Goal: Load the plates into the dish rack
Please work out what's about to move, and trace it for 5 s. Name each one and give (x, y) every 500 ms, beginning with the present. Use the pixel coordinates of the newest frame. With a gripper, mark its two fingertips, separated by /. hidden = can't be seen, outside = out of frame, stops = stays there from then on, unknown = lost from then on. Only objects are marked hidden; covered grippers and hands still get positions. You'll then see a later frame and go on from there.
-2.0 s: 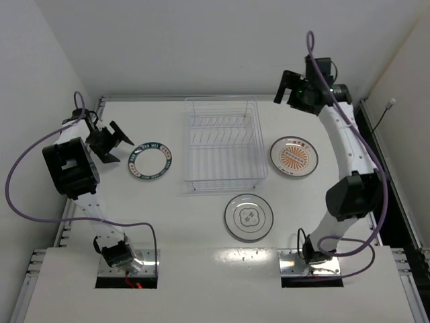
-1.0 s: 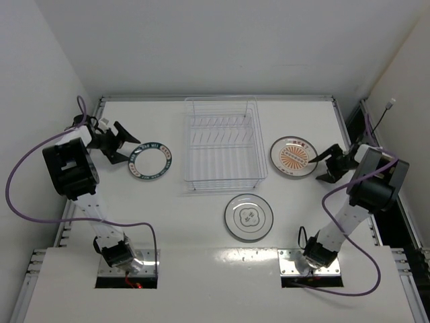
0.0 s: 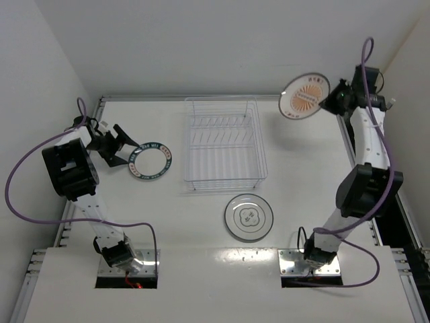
orange sunburst plate: (304, 96) (264, 104) (259, 109) (250, 120) (246, 124) stops
green-rimmed plate: (150, 161) (150, 161) (150, 161) (150, 161) (151, 160) (156, 157) (158, 143) (165, 141) (163, 148) stops
robot's left gripper: (129, 162)/(139, 146) (126, 166)/(138, 150) (125, 168)/(136, 152) (127, 166)/(136, 152) (129, 164)/(137, 151) (136, 162)/(136, 162) (140, 149)/(140, 149) (147, 132)/(147, 132) (141, 132)/(141, 132) (141, 168)/(149, 156) (146, 164)/(152, 151)
robot's right gripper: (320, 104)/(320, 104) (279, 103)/(279, 103) (273, 105)/(273, 105) (257, 113)/(257, 113) (243, 122)/(248, 122) (243, 111)/(262, 114) (246, 99)/(266, 103) (220, 109)/(230, 115) (216, 110)/(224, 117) (217, 110)/(225, 117) (227, 106)/(234, 114)

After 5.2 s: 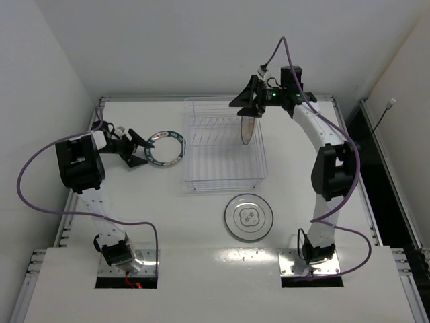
green-rimmed plate: (165, 148) (165, 140) (158, 114) (183, 102) (200, 109) (211, 105) (236, 110) (245, 119) stops
robot's left gripper: (149, 161)/(154, 148) (154, 152)/(154, 152) (136, 119)/(136, 119) (171, 115)/(171, 115) (186, 122)/(186, 122) (184, 130)/(186, 121) (169, 134)/(175, 121) (168, 137)/(174, 124) (166, 144)/(172, 131) (154, 153)/(161, 139) (152, 159)/(160, 145)
robot's right gripper: (230, 105)/(237, 113) (235, 104)/(241, 112) (233, 104)/(238, 112) (218, 112)/(223, 119) (206, 119)/(212, 125) (211, 117)/(211, 117) (247, 111)/(248, 111) (252, 125)/(253, 125) (246, 129)/(247, 129) (238, 123)/(254, 125) (272, 137)/(296, 144)

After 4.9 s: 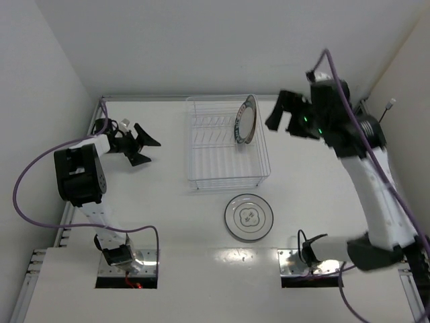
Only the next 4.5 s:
white plate with thin dark rim: (249, 217) (249, 217) (248, 217) (237, 216) (240, 210) (244, 179) (245, 120) (245, 114) (239, 120) (236, 123)
robot's right gripper: (268, 121)/(294, 128) (265, 182)/(286, 191) (262, 209)/(279, 217) (255, 217)/(256, 219) (262, 215)/(262, 215) (266, 175)/(266, 175) (258, 114)/(258, 114) (256, 106)/(256, 106) (240, 119)/(241, 119) (231, 114)/(255, 115)

